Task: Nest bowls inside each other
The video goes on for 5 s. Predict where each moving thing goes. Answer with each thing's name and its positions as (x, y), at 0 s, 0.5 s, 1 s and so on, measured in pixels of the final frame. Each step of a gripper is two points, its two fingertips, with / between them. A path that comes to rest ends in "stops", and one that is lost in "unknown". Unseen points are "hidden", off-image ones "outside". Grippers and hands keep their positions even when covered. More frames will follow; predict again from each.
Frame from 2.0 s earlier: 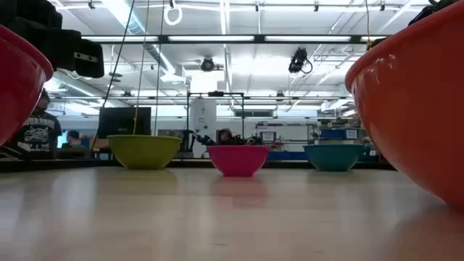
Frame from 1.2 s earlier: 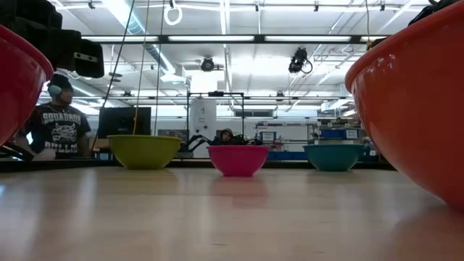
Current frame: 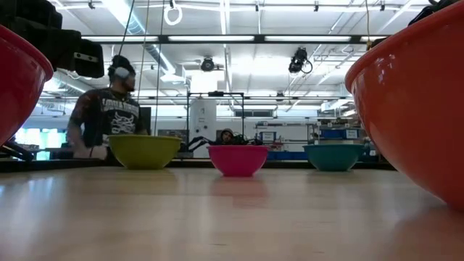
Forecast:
robot's left gripper: (76, 36)/(76, 36) (102, 45)/(102, 45) (113, 40)/(113, 40) (108, 4)/(108, 4) (133, 48)/(133, 46) (152, 49)/(152, 41) (156, 27)/(151, 11) (169, 59)/(166, 44) (204, 48)/(203, 30) (216, 49)/(215, 28) (216, 53)/(217, 31)
robot's right gripper: (373, 41)/(371, 43) (373, 41)/(371, 43) (373, 41)/(371, 44) (374, 29)/(371, 32) (353, 54)/(353, 57) (340, 68)/(340, 72) (326, 57)/(331, 70) (392, 83)/(399, 91) (444, 87)/(444, 103) outside outside

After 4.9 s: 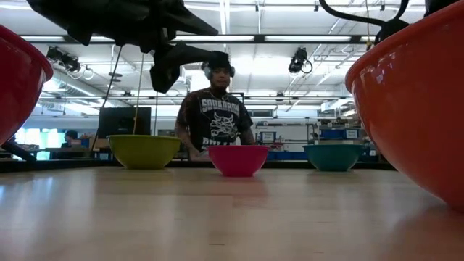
large red bowl: (20, 81) (20, 81) (20, 81) (23, 83) (27, 84) (30, 86) stops
orange bowl: (415, 104) (373, 84) (199, 33) hidden hidden hidden hidden hidden hidden hidden hidden
robot's left gripper: (217, 56)/(218, 35) (204, 28)/(204, 5) outside outside (163, 14)/outside (154, 44)/(154, 28) (150, 86)/(157, 77) (155, 114)/(163, 108) (144, 75)/(151, 70) (130, 76)/(138, 71) (129, 76)/(137, 72)
robot's right gripper: outside (416, 107)/(416, 109) (236, 47)/(237, 48) (104, 18)/(106, 21) (53, 16)/(65, 31) (95, 32)/(120, 58) (226, 69)/(237, 71) (225, 70)/(235, 75) (183, 101)/(194, 110) (166, 126)/(177, 134) (174, 137)/(175, 138)

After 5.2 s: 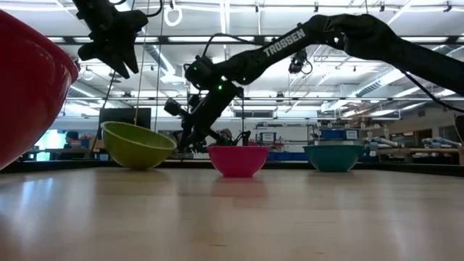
lime green bowl: (138, 146) (130, 151) (130, 151) (131, 151) (122, 150) (106, 147) (99, 147) (95, 148) (94, 148) (94, 147) (99, 146)
robot's left gripper: (128, 76)/(136, 72) (127, 77)/(135, 73) (126, 103)/(134, 103) (135, 133)/(140, 135) (154, 136)/(158, 135) (154, 89)/(159, 83) (142, 59)/(147, 51) (103, 91)/(109, 87) (82, 129)/(89, 126) (113, 131)/(119, 123) (137, 100)/(142, 88)
robot's right gripper: (179, 140)/(179, 140) (169, 113)/(175, 118) (161, 120)/(173, 133) (164, 121)/(176, 134) (157, 126)/(171, 139) (161, 138)/(162, 138) (168, 130)/(171, 132) (150, 118)/(166, 129) (131, 104)/(156, 121) (147, 117)/(172, 130) (139, 119)/(162, 130)

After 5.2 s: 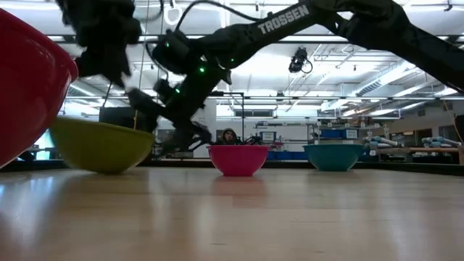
lime green bowl: (101, 145) (117, 146) (52, 12) (45, 30) hidden hidden hidden hidden hidden hidden hidden
teal bowl: (334, 157) (334, 157) (334, 157) (334, 157) (334, 157) (334, 157) (335, 157) (336, 156) (338, 156) (333, 153) (313, 149)
robot's left gripper: (125, 87)/(131, 77) (125, 61)/(130, 51) (126, 37)/(129, 29) (133, 46)/(137, 40) (135, 50)/(141, 43) (148, 70)/(157, 64) (174, 76)/(183, 69) (182, 83)/(191, 76) (172, 74)/(181, 67) (163, 68)/(170, 61) (162, 66)/(170, 58)
robot's right gripper: (141, 136)/(161, 145) (153, 142)/(155, 143) (67, 10)/(70, 14) (38, 16)/(56, 35) (106, 33)/(135, 59) (241, 110)/(252, 113) (315, 139)/(325, 136) (321, 153)/(326, 152) (316, 151)/(318, 151) (316, 146)/(317, 146) (308, 140)/(309, 140)

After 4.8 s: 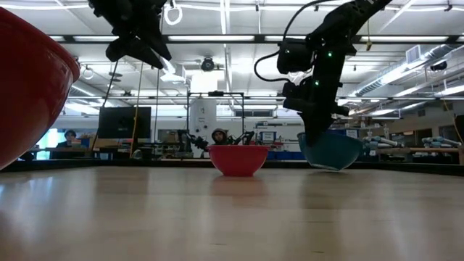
teal bowl: (330, 151) (287, 141) (214, 63) (138, 37) (109, 19) (62, 13) (63, 14) (64, 15) (66, 18) (68, 24) (69, 26)
small pink bowl: (238, 159) (230, 159) (117, 158) stops
robot's left gripper: (162, 67)/(170, 60) (152, 64)/(159, 56) (144, 53)/(150, 44) (133, 34)/(138, 25) (133, 26)/(139, 15) (136, 31)/(142, 19) stops
robot's right gripper: (309, 141)/(310, 140) (264, 119)/(265, 120) (201, 25)/(202, 27) outside outside outside outside outside outside outside outside

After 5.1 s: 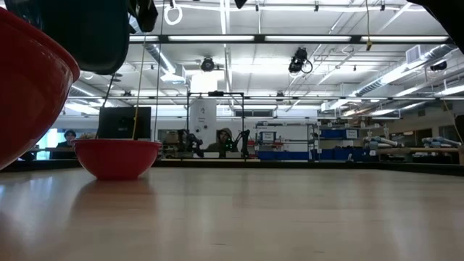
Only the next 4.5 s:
large red bowl: (32, 86) (32, 86) (32, 86) (27, 82) (20, 77) stops
teal bowl: (70, 26) (78, 35) (74, 31) (39, 20) (13, 28) hidden hidden hidden hidden hidden
small pink bowl: (117, 158) (117, 158) (117, 158) (117, 158) (117, 158) (117, 158) (117, 158) (112, 134) (103, 93) (94, 53)
robot's left gripper: (135, 33)/(143, 22) (139, 39)/(147, 29) (140, 41)/(149, 31) (140, 41)/(148, 31) (140, 42)/(149, 32) (138, 38)/(147, 27) (118, 57)/(127, 50) (125, 89)/(132, 86) (125, 65)/(134, 57) (139, 14)/(143, 1)
robot's right gripper: outside outside outside outside outside outside/(85, 36) (182, 125)/(197, 135) (174, 114)/(190, 125) (149, 137)/(166, 147) (153, 127)/(155, 128)

